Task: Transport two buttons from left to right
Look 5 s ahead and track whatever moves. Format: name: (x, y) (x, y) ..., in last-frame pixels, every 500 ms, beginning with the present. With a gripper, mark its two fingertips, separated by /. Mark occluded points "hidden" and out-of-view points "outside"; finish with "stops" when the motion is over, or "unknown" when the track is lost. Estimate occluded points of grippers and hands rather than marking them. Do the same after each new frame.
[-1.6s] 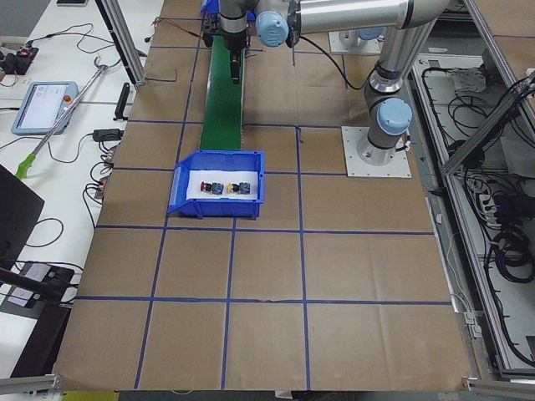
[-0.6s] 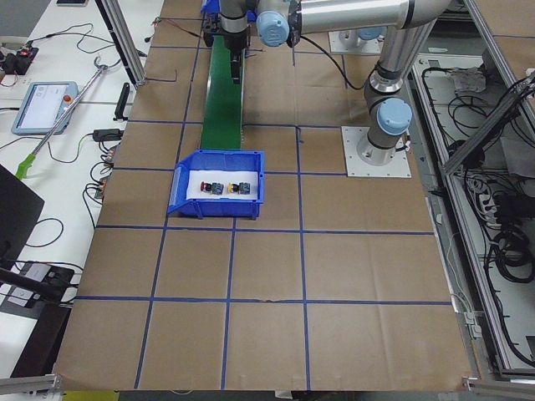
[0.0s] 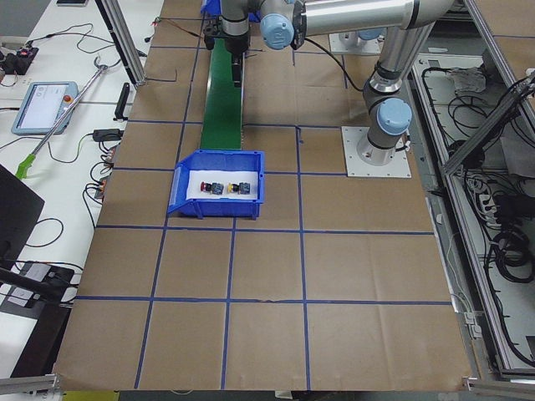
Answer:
yellow push button: (239, 188) (239, 188) (239, 188) (239, 188) (239, 188) (239, 188) (238, 188) (237, 188) (235, 184) (231, 170) (227, 156)
robot's left gripper: (238, 87)/(239, 70) (235, 115)/(236, 95) (240, 158)/(240, 136) (235, 175)/(236, 152) (235, 186)/(237, 165) (238, 195)/(239, 174) (242, 197)/(243, 177) (240, 196)/(241, 180) (234, 193)/(234, 183) (227, 182)/(228, 172) (228, 167)/(229, 157)

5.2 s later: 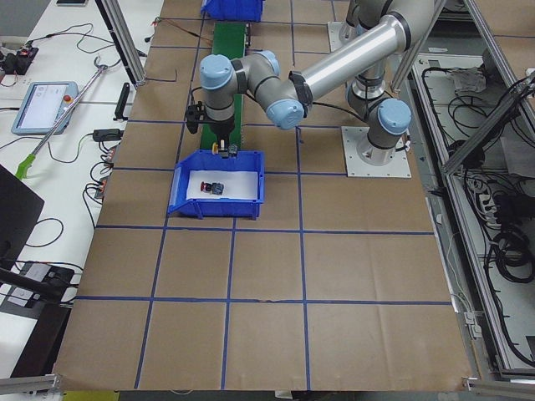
yellow push button: (225, 150) (221, 121) (220, 117) (219, 114) (219, 112) (219, 111) (219, 109) hidden hidden hidden hidden
robot's left gripper: (226, 157)/(226, 148) (223, 126)/(222, 117) (225, 111)/(224, 104) (220, 120)/(220, 113) (219, 122)/(218, 113) (215, 114)/(214, 98) (217, 103)/(216, 86) (213, 132)/(213, 113) (215, 164)/(215, 143) (213, 176)/(215, 155) (213, 188)/(216, 168)
robot's right gripper: (263, 1)/outside (263, 1)/outside (263, 2)/outside (264, 2)/outside (264, 2)/outside (264, 2)/outside (264, 2)/outside (264, 2)/outside (262, 4)/outside (254, 7)/outside (244, 7)/outside

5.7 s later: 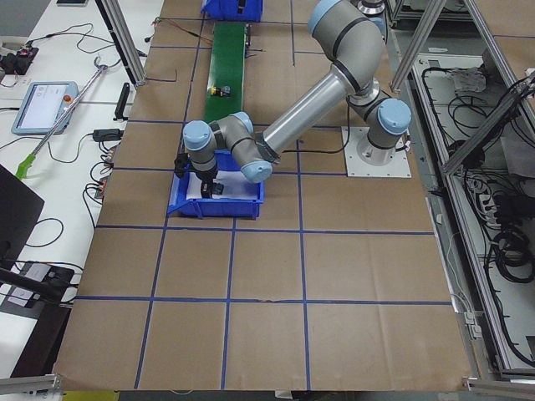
yellow push button: (220, 91) (220, 88) (221, 85) (221, 81) (221, 79) hidden hidden hidden hidden hidden hidden
red push button: (212, 188) (212, 188) (212, 189) (211, 181) (212, 170) (215, 156) (215, 144) (216, 132) (216, 120) stops
robot's left gripper: (210, 199)/(213, 178) (209, 198)/(211, 181) (208, 193)/(209, 185) (206, 189)/(207, 181) (210, 173)/(211, 165) (211, 161)/(212, 153) (210, 139)/(211, 132) (212, 120)/(213, 113) (214, 124)/(214, 117) stops
robot's right gripper: (240, 14)/(240, 2) (237, 19)/(237, 7) (237, 21)/(237, 10) (237, 21)/(237, 10) (236, 21)/(236, 10) (235, 21)/(236, 10) (235, 22)/(236, 10) (232, 27)/(233, 15) stops

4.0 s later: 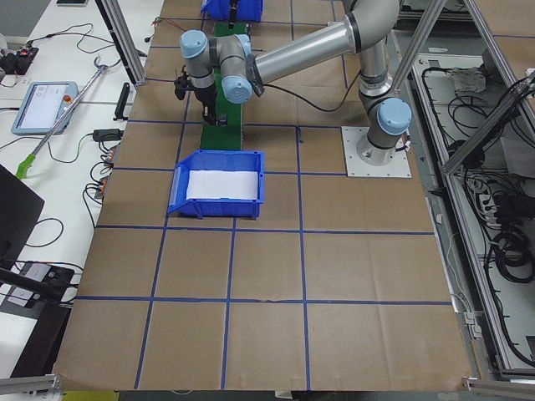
yellow push button: hidden hidden hidden hidden (224, 52) (224, 50) (224, 47) (224, 44) (225, 41) (225, 38) hidden
red push button: (217, 119) (217, 122) (217, 124) (217, 122) (217, 118) (218, 114) (218, 110) (219, 106) (219, 103) (219, 99) (220, 95)
robot's left gripper: (213, 124)/(214, 118) (213, 128)/(214, 122) (213, 127)/(214, 120) (208, 124)/(211, 106) (217, 106)/(219, 88) (231, 82)/(234, 64) (244, 78)/(246, 61) stops
robot's right gripper: (231, 29)/(232, 18) (231, 28)/(232, 17) (231, 28)/(232, 17) (231, 29)/(232, 18) (232, 30)/(232, 19) (232, 33)/(232, 22) (232, 35)/(232, 24) (231, 42)/(231, 30) (229, 47)/(230, 36) (228, 46)/(229, 39) (228, 29)/(229, 24)

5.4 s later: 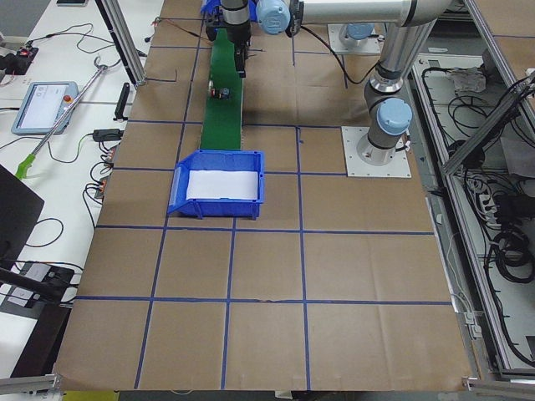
red push button: (220, 93) (220, 90) (221, 86) (221, 83) (221, 80) (222, 76) (222, 73) (222, 70) (222, 67) (222, 64) (222, 61)
robot's right gripper: outside outside outside (250, 1)/outside (250, 6)/(249, 2) (248, 1)/outside outside outside outside outside (234, 4)/outside

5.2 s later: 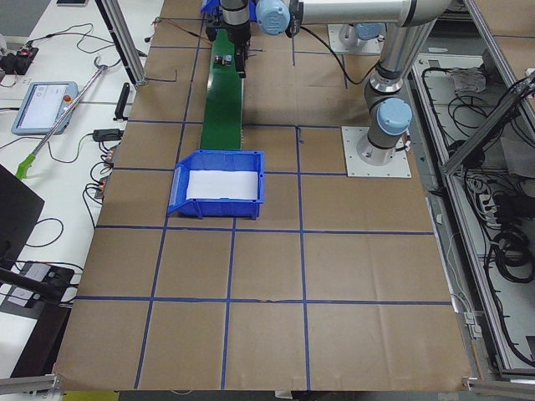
red push button: (222, 60) (223, 57) (223, 55) (223, 52) (224, 49) (224, 46) (224, 44) (224, 41) (225, 39) hidden hidden
robot's right gripper: (234, 5)/outside (232, 9)/outside (228, 15)/(231, 4) (226, 21)/(229, 11) (225, 29)/(229, 18) (223, 34)/(226, 23) (223, 40)/(226, 29) (224, 45)/(227, 35) (226, 44)/(227, 39) (223, 21)/(224, 16) outside

